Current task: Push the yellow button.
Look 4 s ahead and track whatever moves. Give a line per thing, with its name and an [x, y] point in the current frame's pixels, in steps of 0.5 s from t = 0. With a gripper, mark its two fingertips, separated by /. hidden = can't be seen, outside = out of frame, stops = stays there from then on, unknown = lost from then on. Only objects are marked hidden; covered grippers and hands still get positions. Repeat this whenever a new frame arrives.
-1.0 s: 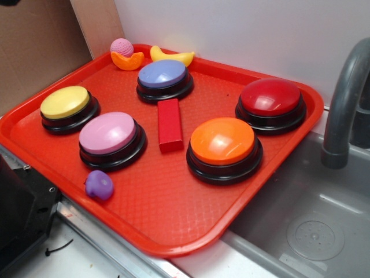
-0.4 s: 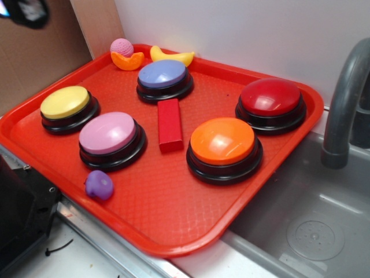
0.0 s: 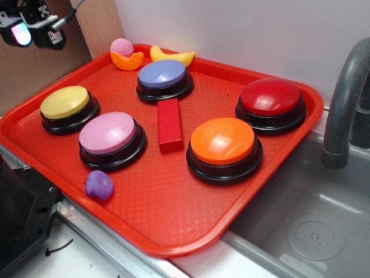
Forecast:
robot's right gripper: [31, 45]/[59, 48] [52, 78]/[76, 84] [60, 91]/[83, 98] [62, 91]/[85, 101] [60, 70]/[84, 78] [54, 59]/[80, 67] [47, 46]/[73, 55] [40, 46]/[67, 54] [43, 39]/[70, 47]

